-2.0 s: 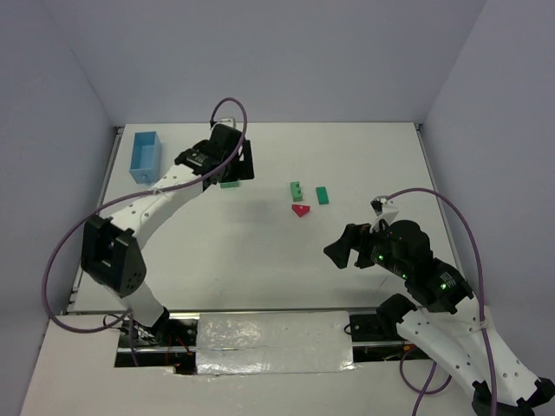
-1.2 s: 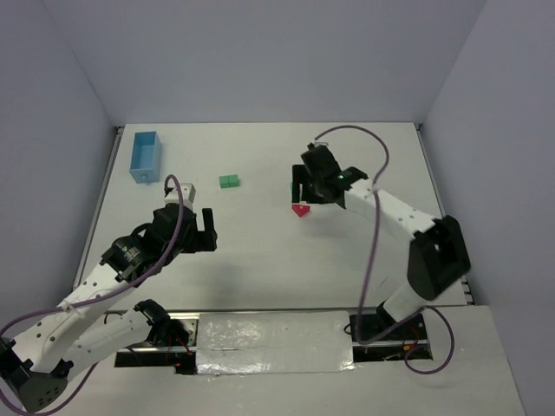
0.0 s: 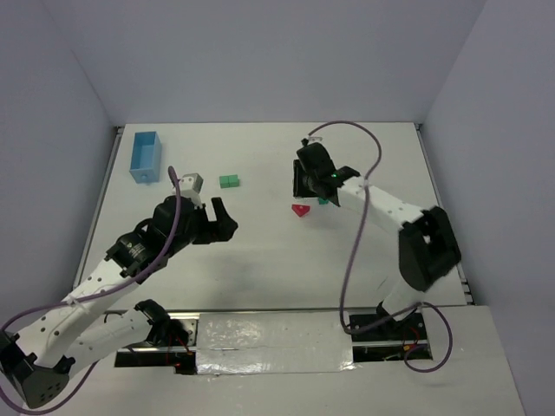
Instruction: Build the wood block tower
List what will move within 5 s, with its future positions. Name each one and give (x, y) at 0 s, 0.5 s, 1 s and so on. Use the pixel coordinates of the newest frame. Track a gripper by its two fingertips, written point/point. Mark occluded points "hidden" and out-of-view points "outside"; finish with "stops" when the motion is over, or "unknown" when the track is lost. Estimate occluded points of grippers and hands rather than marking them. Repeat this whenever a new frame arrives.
light green notched block: hidden (286, 200) (282, 212) (278, 216) (277, 216) (276, 214) (275, 210) (276, 206) (275, 222) (279, 228) (279, 226)
robot's left gripper: (209, 224)/(236, 223) (261, 202)/(283, 203) (266, 203)/(285, 203) (264, 200)/(282, 200) (271, 201)/(280, 201) (270, 201)/(281, 201) (272, 200)/(281, 201) (277, 195)/(283, 204) (278, 211)/(280, 226) (285, 217)/(285, 232) (285, 215)/(285, 231)
robot's right gripper: (295, 190)/(305, 190) (284, 203)/(293, 203) (280, 212)/(289, 211) (275, 218)/(283, 216) (272, 217)/(281, 216) (273, 215)/(281, 214) (268, 215)/(285, 212) (287, 220)/(302, 209) (287, 230)/(284, 237) (286, 220)/(277, 232) (284, 219)/(276, 228)

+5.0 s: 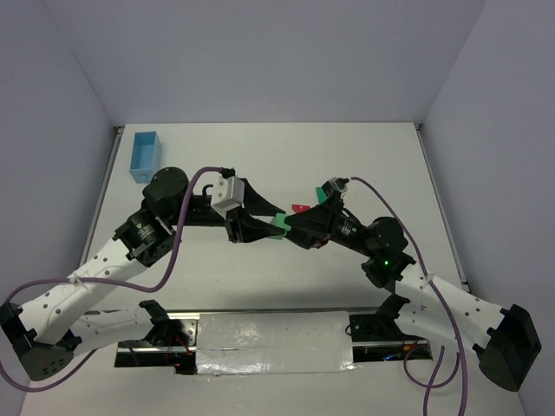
light green notched block: (279, 226) (283, 224) (284, 225) (286, 222) (288, 220) (289, 217) (288, 213) (284, 199) (249, 162) (237, 165) (234, 167)
robot's left gripper: (285, 214)/(285, 231) (279, 202)/(284, 237) (279, 209)/(281, 237) (283, 204)/(285, 229) (282, 197)/(285, 225) (284, 199)/(285, 224) (286, 209)/(287, 223) (279, 183)/(283, 196) (243, 159)/(247, 168) (235, 161)/(236, 170) (229, 167)/(231, 177)
robot's right gripper: (284, 218)/(276, 227) (290, 215)/(280, 224) (290, 217)/(280, 225) (295, 213)/(281, 220) (299, 211)/(283, 218) (298, 211)/(282, 217) (298, 209)/(281, 216) (321, 199)/(306, 209) (326, 200)/(328, 208) (323, 215)/(336, 216) (321, 213)/(336, 217)

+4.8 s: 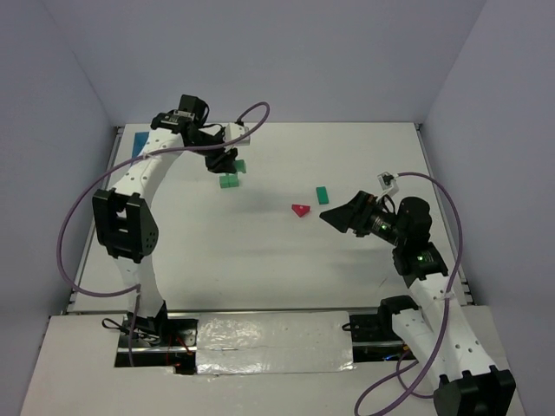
light green notched block: (236, 166) (232, 168) (229, 169) (225, 167) (226, 170) (228, 173) stops
robot's left gripper: (234, 162)/(236, 171) (231, 163)/(232, 173) (228, 164)/(230, 173) (224, 163)/(225, 171) (225, 166)/(227, 174) (227, 167)/(229, 174) (228, 170)/(230, 177) (227, 170)/(229, 177) (227, 169)/(229, 177) (226, 169)/(229, 179) (224, 160)/(231, 179)

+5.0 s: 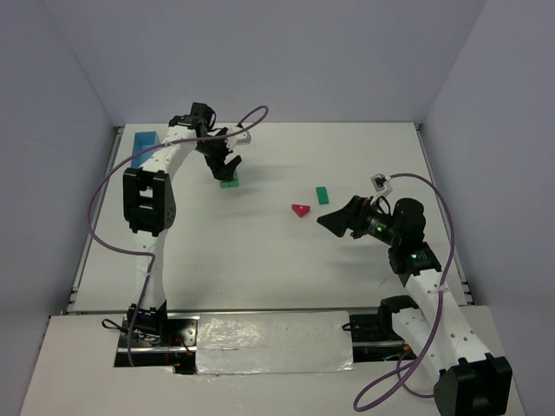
dark green rectangular block: (322, 195) (322, 195) (322, 195) hidden (322, 195) (299, 184) (256, 214) (234, 233) (231, 237) hidden hidden
robot's left gripper: (224, 160)/(231, 179) (186, 130)/(215, 135) (178, 195)/(205, 192) (186, 222)/(211, 223) (193, 225)/(217, 227) (202, 223)/(224, 227) (215, 209)/(224, 210) (219, 221)/(226, 219) (226, 230)/(232, 231) (226, 239)/(232, 242) (226, 245)/(231, 246)
robot's right gripper: (319, 218)/(333, 217) (318, 213)/(335, 218) (319, 189)/(338, 193) (322, 204)/(335, 203) (316, 198)/(331, 197) (313, 194)/(322, 192) (252, 232)/(258, 221) (238, 242)/(242, 230) (239, 246)/(241, 232) (237, 255)/(239, 242) (242, 258)/(243, 245)

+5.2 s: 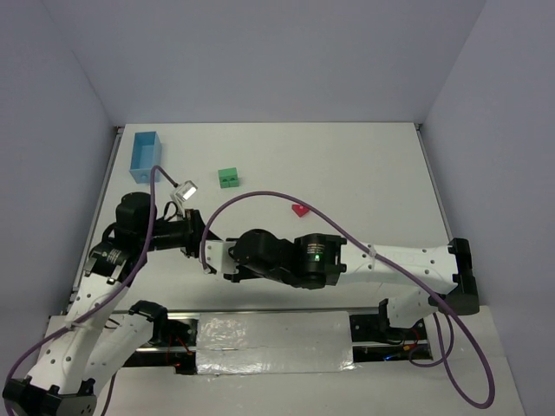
dark green rectangular block: hidden hidden (232, 222) (229, 209) (227, 206) (227, 207) hidden hidden hidden hidden hidden
robot's left gripper: (227, 246)/(230, 247) (229, 239)/(231, 240) (223, 218)/(225, 217) (220, 211)/(221, 209) (218, 208)/(219, 206) (220, 209)/(221, 207) (221, 209)/(222, 207) (195, 200)/(210, 190) (139, 221)/(169, 209) (150, 224)/(180, 219) (153, 223)/(183, 219)
robot's right gripper: (243, 259)/(244, 245) (243, 267)/(247, 230) (228, 225)/(259, 205) (216, 223)/(245, 209) (218, 223)/(243, 207) (216, 219)/(242, 201) (219, 216)/(241, 201) (221, 212)/(243, 198) (220, 185)/(240, 179) (221, 168)/(240, 164) (217, 168)/(236, 165)

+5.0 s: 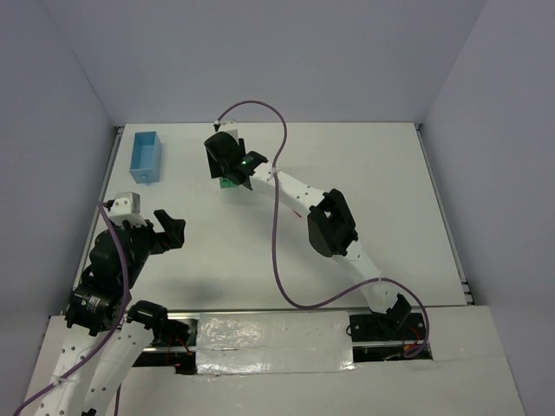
robot's left gripper: (153, 223)/(183, 219) (154, 223)/(184, 219) (155, 223)/(185, 220) (158, 223)/(187, 220) (160, 223)/(189, 221) (161, 223)/(190, 222) stops

